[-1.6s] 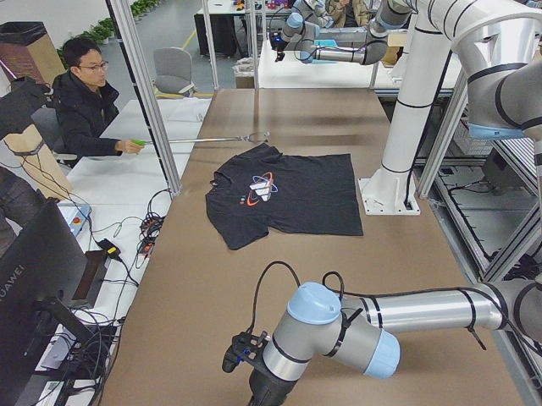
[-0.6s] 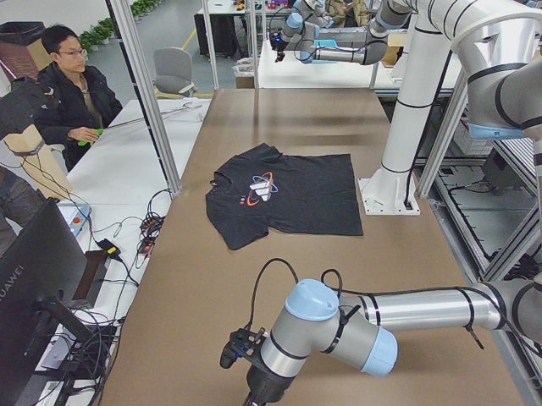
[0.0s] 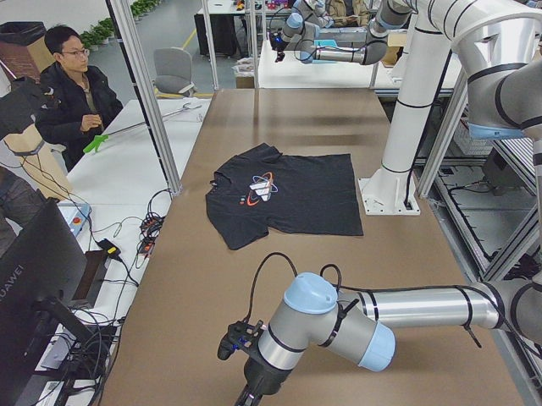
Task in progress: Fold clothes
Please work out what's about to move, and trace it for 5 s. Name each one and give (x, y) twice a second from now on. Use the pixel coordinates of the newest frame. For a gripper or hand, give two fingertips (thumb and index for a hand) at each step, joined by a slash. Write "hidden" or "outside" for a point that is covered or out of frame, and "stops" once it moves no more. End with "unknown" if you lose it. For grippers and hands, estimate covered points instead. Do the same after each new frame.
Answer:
right gripper: (275, 61)/(279, 61) (273, 76)/(276, 76) (271, 91)/(274, 91) (269, 106)/(272, 106) (265, 123)/(268, 123) (261, 139)/(264, 140) (261, 142)/(264, 143) (261, 144)/(263, 145) (260, 143)/(262, 144) (258, 143)/(261, 144) (256, 146)/(259, 147)

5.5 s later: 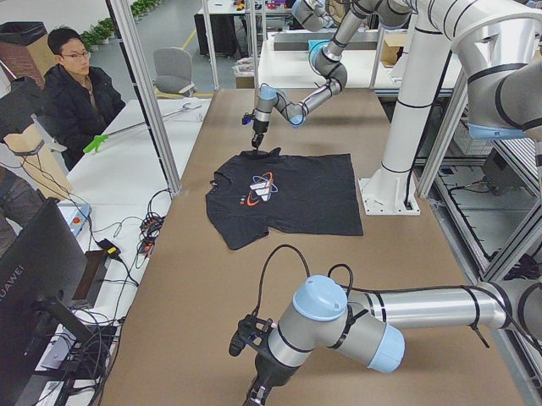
left gripper: (244, 404)/(255, 404) (245, 404)/(256, 404) (246, 404)/(257, 404) (244, 404)/(255, 404) (242, 404)/(253, 404) (239, 404)/(250, 404) (233, 394)/(244, 395) (225, 354)/(234, 356) (218, 316)/(225, 319) (219, 294)/(226, 297) (221, 273)/(227, 275)
right gripper: (254, 150)/(257, 151) (252, 154)/(255, 155) (251, 158)/(254, 159) (258, 160)/(261, 160) (265, 161)/(267, 162) (270, 162)/(273, 162) (275, 160)/(279, 161) (281, 153)/(284, 154) (286, 147)/(290, 148) stops

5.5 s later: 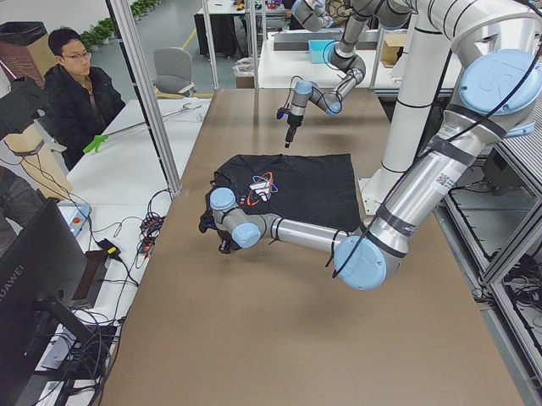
left gripper: (222, 251)/(228, 253) (223, 250)/(229, 251) (224, 249)/(229, 250) (230, 237)/(235, 238) (237, 223)/(241, 224) (244, 209)/(247, 210) (245, 205)/(249, 206) (244, 205)/(248, 206) (243, 207)/(248, 208) (248, 210)/(253, 212) (261, 214)/(265, 215)
human hand: outside outside (90, 142)/(86, 148) outside outside outside outside outside outside (80, 132)/(76, 140) outside

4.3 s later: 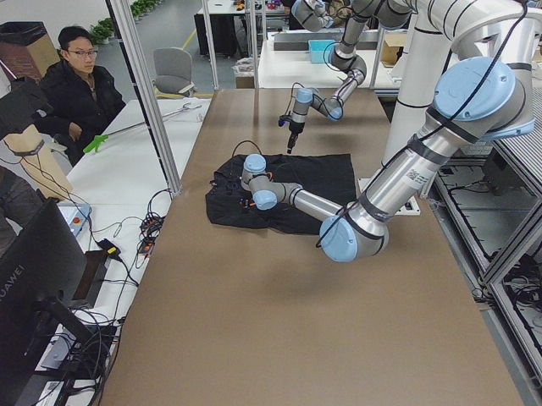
left gripper: (243, 208)/(247, 210) (256, 213)/(260, 215) (269, 213)/(273, 215) (282, 213)/(286, 214) (295, 212)/(299, 213) (307, 214)/(311, 215) (318, 217)/(322, 218) (320, 218)/(323, 220) (321, 220)/(325, 222) (322, 221)/(326, 223) (348, 230)/(353, 231)
right gripper: (287, 153)/(290, 154) (287, 153)/(290, 154) (290, 151)/(293, 152) (293, 149)/(296, 150) (296, 147)/(300, 148) (311, 148)/(314, 149) (330, 151)/(333, 152) (335, 153)/(338, 153) (341, 154)/(344, 154) (346, 155)/(349, 156) (347, 151)/(350, 152)

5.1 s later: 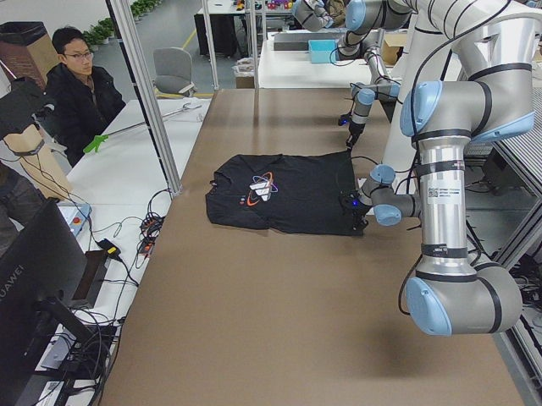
black printed T-shirt: (285, 193) (285, 193) (285, 193) (285, 193) (287, 192) (289, 191) (286, 190) (277, 190) (269, 190) (261, 189) (255, 189)
left gripper: (355, 233)/(360, 233) (358, 235)/(362, 235) (360, 235)/(364, 235) (361, 234)/(364, 234) (362, 227)/(365, 228) (363, 220)/(367, 221) (350, 214)/(354, 215) (324, 209)/(327, 210) (297, 204)/(300, 205) (274, 202)/(277, 203) (253, 203)/(257, 203)
right gripper: (347, 151)/(350, 151) (348, 150)/(350, 151) (348, 150)/(351, 151) (348, 150)/(351, 151) (348, 146)/(351, 146) (349, 141)/(351, 142) (339, 137)/(342, 138) (320, 134)/(322, 135) (300, 131)/(303, 132) (282, 126)/(285, 127) (266, 124)/(268, 125)

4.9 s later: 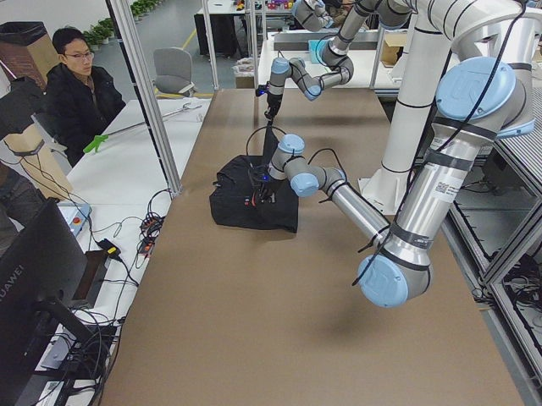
black printed T-shirt: (256, 189) (254, 189) (251, 188) (251, 189) (250, 190) (250, 190) (250, 190) (250, 190) (250, 190) (271, 185) (295, 179)
left gripper: (257, 201)/(260, 202) (241, 208)/(244, 208) (226, 214)/(229, 215) (219, 221)/(223, 222) (213, 227)/(218, 228) (213, 224)/(218, 226) (213, 222)/(218, 224) (213, 222)/(218, 224) (213, 222)/(218, 224) (213, 220)/(218, 221) (213, 217)/(218, 218)
right gripper: (268, 122)/(271, 123) (255, 131)/(258, 132) (243, 139)/(246, 140) (246, 139)/(249, 140) (251, 141)/(255, 141) (269, 146)/(273, 147) (282, 151)/(285, 152) (282, 151)/(285, 152) (283, 152)/(285, 153) (311, 148)/(314, 148) (343, 143)/(346, 142)

